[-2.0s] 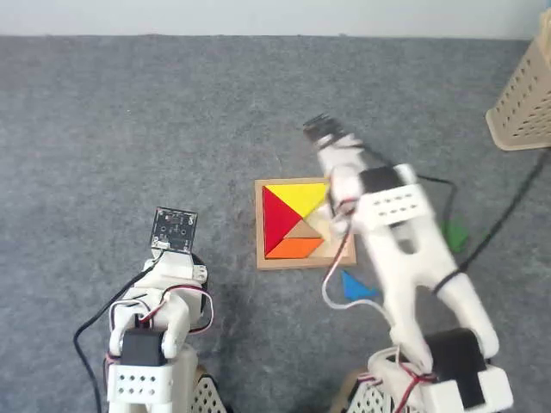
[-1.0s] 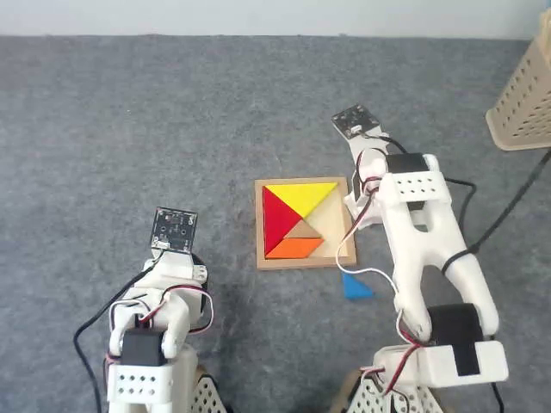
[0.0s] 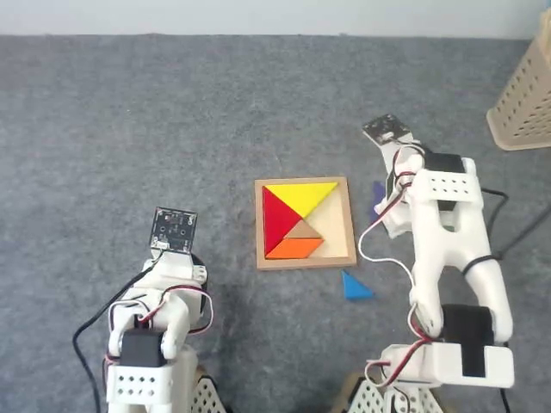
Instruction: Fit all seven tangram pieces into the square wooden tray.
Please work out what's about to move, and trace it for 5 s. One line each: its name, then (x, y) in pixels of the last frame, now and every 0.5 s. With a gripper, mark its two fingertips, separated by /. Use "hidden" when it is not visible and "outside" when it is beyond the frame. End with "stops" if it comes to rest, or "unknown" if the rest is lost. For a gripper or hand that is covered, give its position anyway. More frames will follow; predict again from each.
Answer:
right gripper: (407, 219)/(413, 215) (432, 219)/(440, 214) (447, 243)/(464, 227) (441, 247)/(465, 226) (442, 250)/(463, 231) (438, 245)/(457, 227) (387, 234)/(404, 215) (323, 227)/(340, 207) (320, 228)/(337, 208) (317, 230)/(334, 209) (316, 231)/(333, 210)

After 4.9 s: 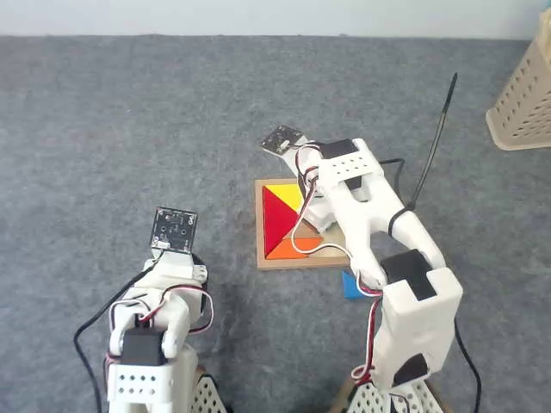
small blue triangle: (355, 287) (355, 287) (355, 287) (355, 287) (355, 287) hidden hidden (356, 279) (369, 268) (373, 268) (375, 268)
right gripper: (316, 231)/(332, 210) (314, 231)/(333, 208) (310, 230)/(332, 206) (308, 231)/(328, 209) (343, 244)/(359, 227) (351, 297)/(363, 286) (343, 302)/(353, 293) (361, 290)/(370, 283) (381, 275)/(389, 269) (387, 265)/(395, 259) (379, 264)/(390, 258)

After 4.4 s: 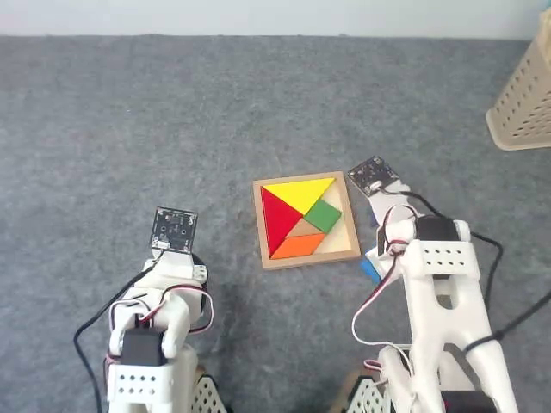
small blue triangle: (373, 268) (375, 268) (377, 268) (379, 268) (381, 268) (380, 268) (387, 262) (385, 260) (383, 258) stops
right gripper: (388, 265)/(396, 259) (381, 264)/(391, 258) (373, 263)/(385, 258) (365, 262)/(380, 257) (362, 265)/(388, 259) (367, 263)/(395, 259) (377, 257)/(412, 256) (371, 256)/(405, 255) (367, 254)/(399, 252) (366, 251)/(396, 250) (368, 253)/(394, 250)

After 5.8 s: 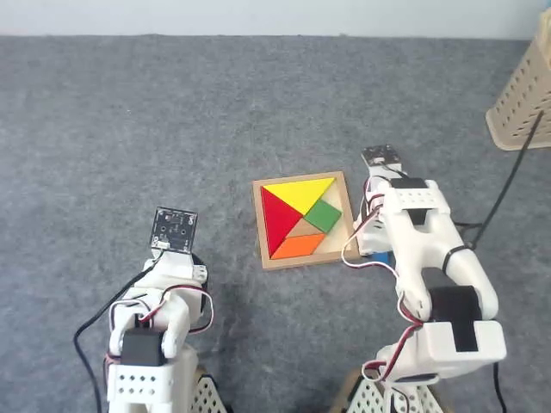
small blue triangle: (382, 254) (373, 219) (339, 196) (337, 195) (335, 194) (333, 194) (333, 194) (333, 194) (333, 194) hidden hidden
purple triangle: hidden hidden hidden hidden hidden (382, 204) (383, 206) (386, 210) (389, 212) hidden (331, 237)
right gripper: (370, 253)/(393, 247) (361, 217)/(382, 209) (328, 196)/(349, 187) (338, 194)/(359, 185) (348, 192)/(370, 184) (358, 189)/(381, 182) (368, 202)/(393, 194) (374, 209)/(399, 201) (377, 212)/(399, 204) (354, 223)/(376, 216) (328, 231)/(349, 232)

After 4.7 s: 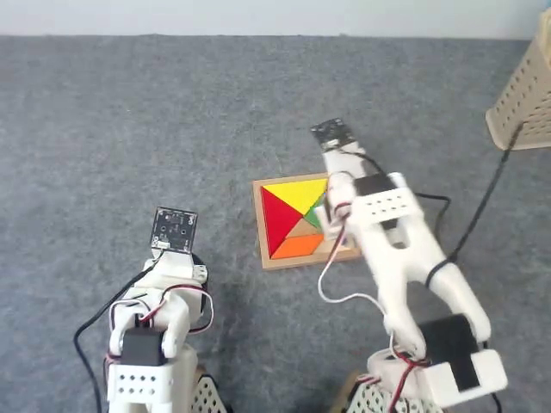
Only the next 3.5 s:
right gripper: (339, 231)/(361, 224) (320, 231)/(342, 238) (322, 231)/(344, 236) (323, 231)/(345, 234) (325, 231)/(347, 232) (314, 198)/(321, 196) (320, 193)/(326, 192) (338, 196)/(344, 195)

